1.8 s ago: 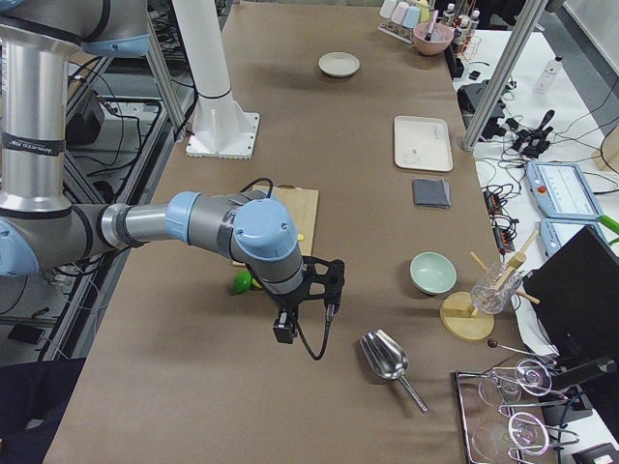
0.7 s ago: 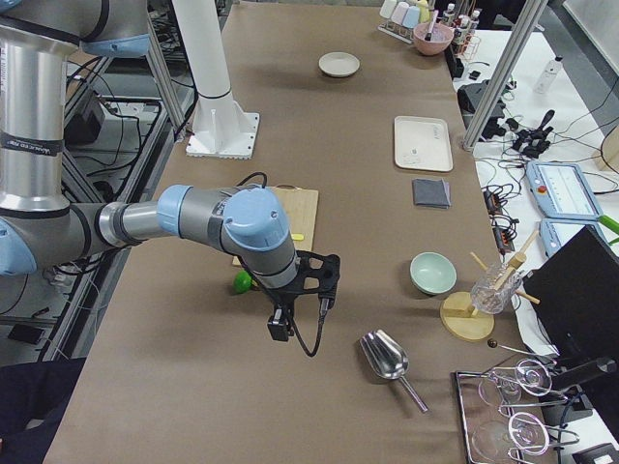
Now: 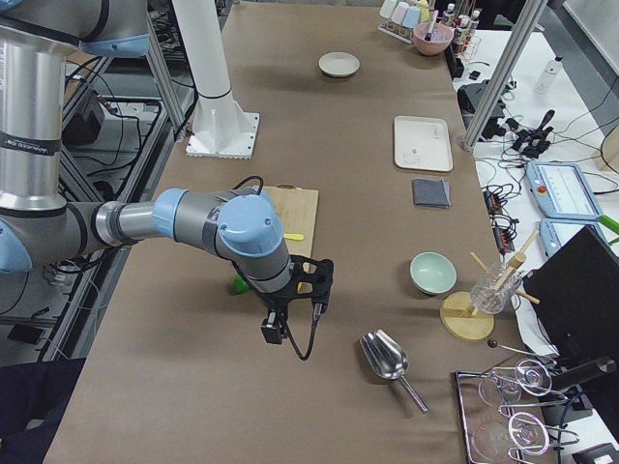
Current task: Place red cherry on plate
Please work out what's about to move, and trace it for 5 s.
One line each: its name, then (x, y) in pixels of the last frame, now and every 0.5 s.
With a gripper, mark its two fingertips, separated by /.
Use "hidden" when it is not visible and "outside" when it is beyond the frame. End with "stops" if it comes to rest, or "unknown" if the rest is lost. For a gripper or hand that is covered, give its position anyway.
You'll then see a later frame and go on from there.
robot's left gripper: outside outside/(335, 6) (344, 26)/(344, 34) (343, 47)/(342, 56) (335, 49)/(334, 57) (330, 50)/(329, 56) (329, 52)/(328, 56) (329, 52)/(329, 53) (329, 48)/(329, 48) (328, 41)/(328, 42) (334, 42)/(334, 42)
robot's right gripper: (292, 295)/(283, 335) (291, 296)/(282, 336) (290, 297)/(281, 337) (290, 297)/(281, 338) (289, 298)/(280, 338) (288, 299)/(278, 340) (286, 300)/(275, 340) (284, 300)/(273, 341) (281, 302)/(270, 343) (278, 304)/(267, 346) (274, 306)/(263, 348)

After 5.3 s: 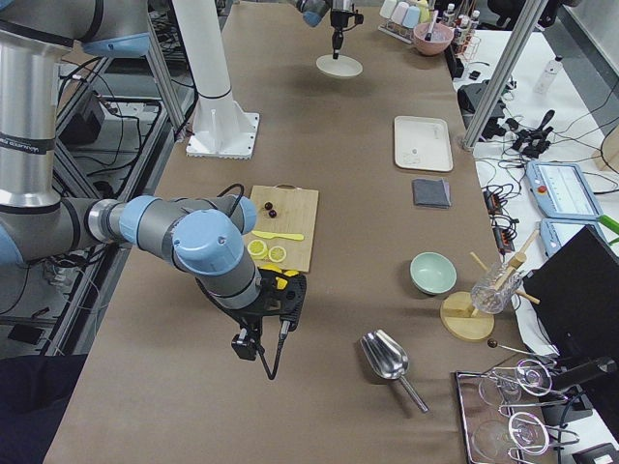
round cream plate: (339, 66) (332, 84) (324, 103) (316, 121) (313, 127) (311, 131) stops
robot's left gripper: (335, 59)/(335, 59) (330, 84)/(330, 84) (325, 94)/(325, 95) (314, 106)/(314, 106) (304, 114)/(304, 115) (305, 117)/(305, 118) (310, 117)/(310, 118) (311, 114)/(312, 120) (314, 107)/(317, 116) (323, 85)/(327, 92) (334, 52)/(337, 56)

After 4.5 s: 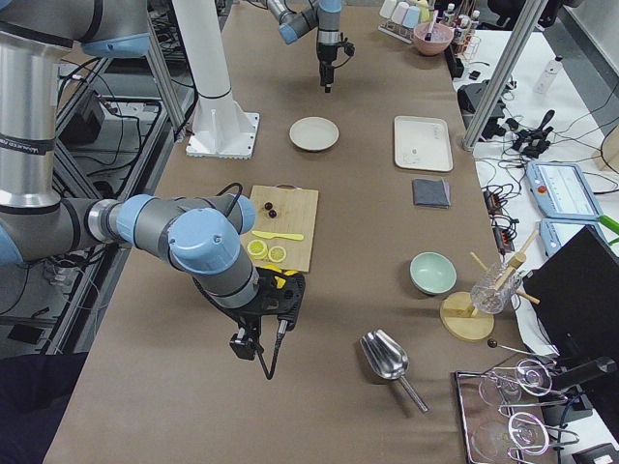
robot's left gripper: (323, 85)/(327, 92) (334, 51)/(337, 56) (340, 30)/(342, 33) (344, 18)/(347, 22) (344, 5)/(346, 9) (341, 3)/(344, 7) stops
robot's right gripper: (272, 306)/(260, 349) (277, 302)/(265, 345) (279, 299)/(268, 341) (279, 298)/(269, 340) (279, 297)/(269, 339) (279, 295)/(269, 336) (297, 284)/(287, 322) (315, 245)/(308, 278) (300, 217)/(289, 246) (314, 203)/(303, 226) (306, 190)/(298, 210)

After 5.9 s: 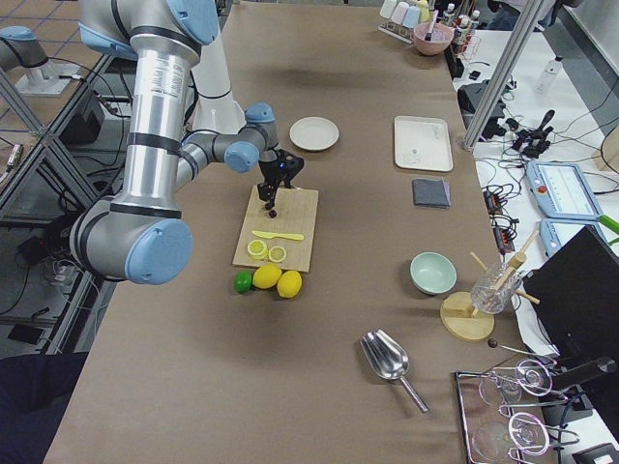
pair of dark red cherries: (271, 210) (271, 210) (271, 210) (270, 208) (270, 205) (269, 201) (282, 179) (297, 155) (311, 131) (313, 124) (312, 123)
robot's right gripper: (288, 188)/(273, 204) (283, 205)/(267, 222) (281, 203)/(266, 218) (277, 205)/(266, 215) (273, 209)/(267, 215) (269, 204)/(266, 208) (271, 180)/(267, 183) (293, 152)/(290, 155) (309, 129)/(307, 132) stops

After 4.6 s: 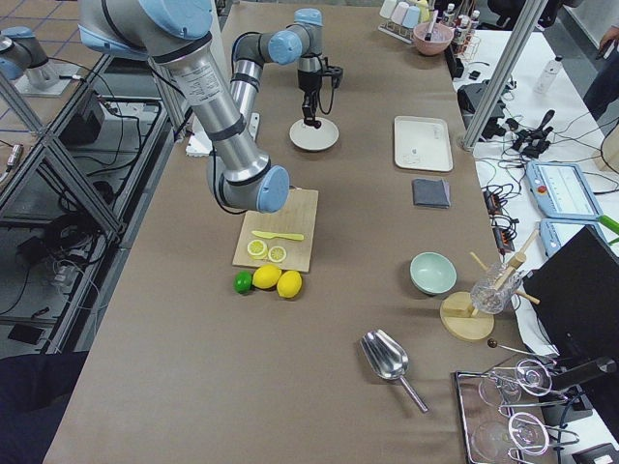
pair of dark red cherries: (313, 123) (312, 124) (315, 127) (315, 131) (314, 135) stops
robot's right gripper: (312, 124)/(311, 127) (310, 125)/(309, 127) (314, 128)/(313, 131) (314, 132)/(314, 134) (312, 136)/(311, 138) (312, 130)/(310, 140) (311, 119)/(308, 131) (317, 115)/(313, 129) (329, 152)/(327, 168) (336, 201)/(337, 220) (334, 256)/(339, 283)

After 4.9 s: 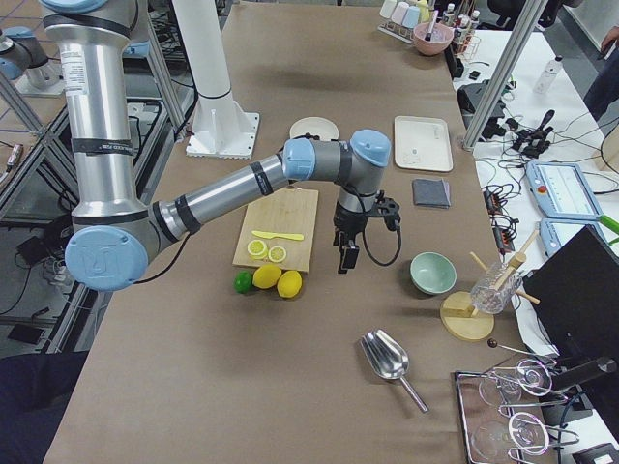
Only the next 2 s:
robot's right gripper: (336, 247)/(341, 273) (325, 292)/(330, 324) (315, 298)/(316, 334) (290, 309)/(286, 347) (272, 322)/(267, 360)

